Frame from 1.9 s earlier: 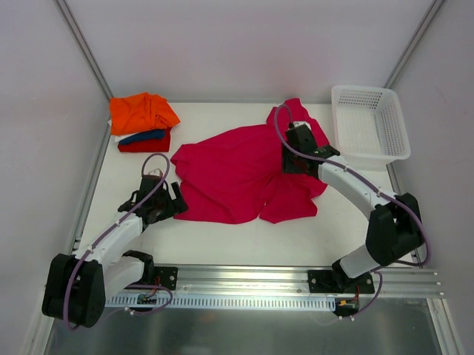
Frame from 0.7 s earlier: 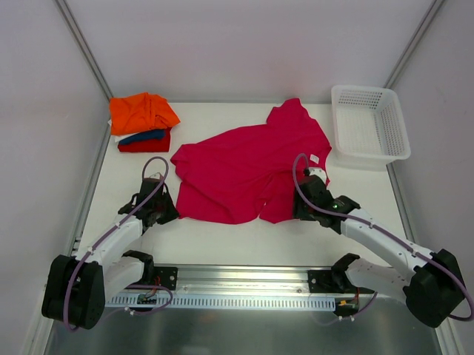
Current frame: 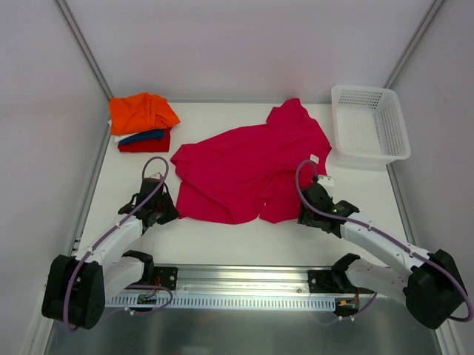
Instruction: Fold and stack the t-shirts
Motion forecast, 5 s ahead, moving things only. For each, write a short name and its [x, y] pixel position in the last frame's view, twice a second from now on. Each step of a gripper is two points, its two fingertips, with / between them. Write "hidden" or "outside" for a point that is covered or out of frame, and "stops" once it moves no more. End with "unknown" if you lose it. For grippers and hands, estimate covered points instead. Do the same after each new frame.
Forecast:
robot's left gripper: [179, 214]/[179, 214] [179, 214]/[179, 214] [179, 215]/[179, 214] [179, 215]/[179, 214] [179, 215]/[179, 215] [178, 207]/[178, 207] [163, 190]/[163, 190] [159, 193]/[160, 193] stops
robot's right gripper: [303, 217]/[315, 219] [310, 218]/[321, 220] [303, 212]/[314, 216] [303, 211]/[308, 214] [304, 212]/[304, 212] [310, 199]/[310, 199] [324, 196]/[324, 196] [323, 198]/[323, 198] [323, 186]/[324, 186] [314, 193]/[318, 195] [314, 215]/[318, 217]

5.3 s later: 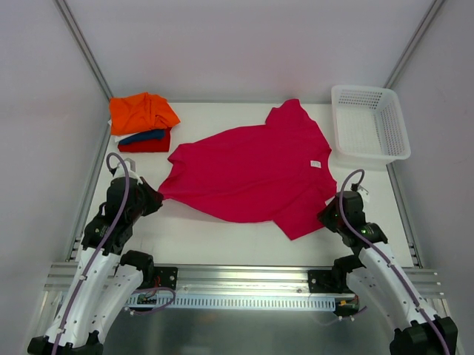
robot's left gripper: [161, 195]/[161, 195] [162, 196]/[162, 196] [162, 195]/[162, 195] [162, 195]/[162, 195] [162, 195]/[162, 195] [162, 195]/[162, 195] [161, 194]/[162, 194] [153, 194]/[153, 194] [144, 189]/[144, 188] [148, 184]/[149, 184] [152, 191]/[152, 191]
robot's right gripper: [319, 214]/[323, 217] [328, 215]/[331, 218] [332, 221]/[335, 225] [332, 225]/[335, 230] [329, 221]/[331, 225] [329, 221]/[329, 221] [339, 209]/[339, 209] [350, 202]/[350, 202] [357, 193]/[357, 193] [358, 172]/[358, 172] [350, 163]/[350, 163]

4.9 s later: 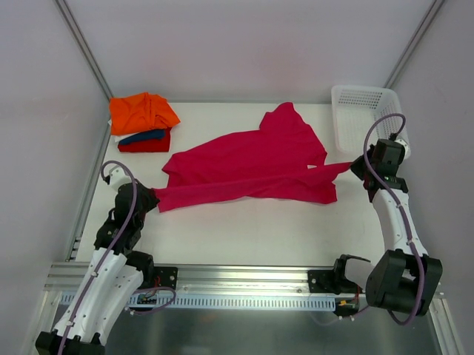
robot's left gripper: [151, 191]/[151, 190] [152, 191]/[152, 191] [153, 187]/[154, 186] [155, 187]/[156, 186] [144, 180]/[165, 167] [153, 171]/[170, 161] [157, 168]/[172, 158] [160, 167]/[175, 156] [164, 157]/[182, 148] stops
robot's right gripper: [354, 163]/[354, 163] [342, 164]/[342, 164] [336, 163]/[336, 163] [331, 162]/[331, 162] [325, 155]/[335, 161] [316, 141]/[323, 144] [311, 138]/[318, 141] [298, 147]/[305, 150] [284, 155]/[293, 154] [286, 164]/[294, 163] [285, 165]/[293, 165]

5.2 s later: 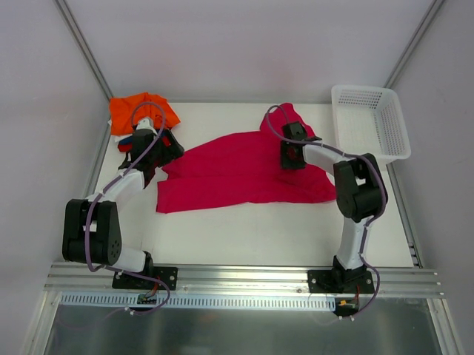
crimson t-shirt: [251, 166] [250, 180] [249, 189] stops
robot's left gripper: [164, 157]/[183, 148] [164, 157]/[182, 149] [164, 160]/[183, 151] [167, 164]/[182, 156] [166, 173]/[180, 163] [164, 169]/[176, 160] [165, 166]/[176, 157] [169, 163]/[173, 159] [166, 159]/[167, 158] [161, 143]/[163, 142] [161, 146]/[163, 145]
robot's right gripper: [285, 168]/[294, 168] [286, 190]/[295, 190] [288, 200]/[298, 200] [286, 170]/[297, 169] [288, 166]/[299, 165] [289, 164]/[300, 164] [287, 166]/[298, 165] [285, 167]/[295, 166] [282, 168]/[293, 166] stops

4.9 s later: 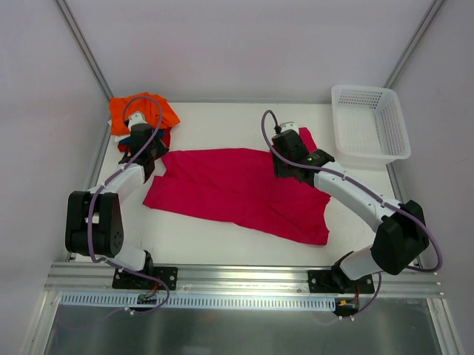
robot's left gripper: [162, 145]/[163, 144] [157, 160]/[158, 158] [160, 163]/[163, 161] [158, 165]/[161, 163] [157, 163]/[159, 160] [154, 158]/[156, 155] [156, 158]/[158, 155] [158, 154]/[160, 152] [160, 154]/[161, 151] [157, 156]/[158, 153] [156, 155]/[158, 153]

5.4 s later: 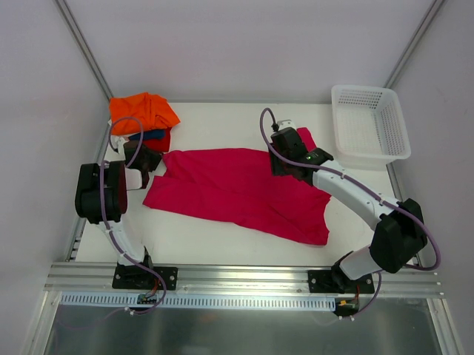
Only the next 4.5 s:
robot's right gripper: [275, 168]/[285, 166] [275, 167]/[285, 165] [283, 143]/[292, 145] [298, 130]/[306, 133] [318, 130]/[327, 133] [319, 135]/[327, 137] [304, 131]/[315, 135] [297, 130]/[307, 135] [309, 123]/[320, 128] [303, 126]/[313, 131]

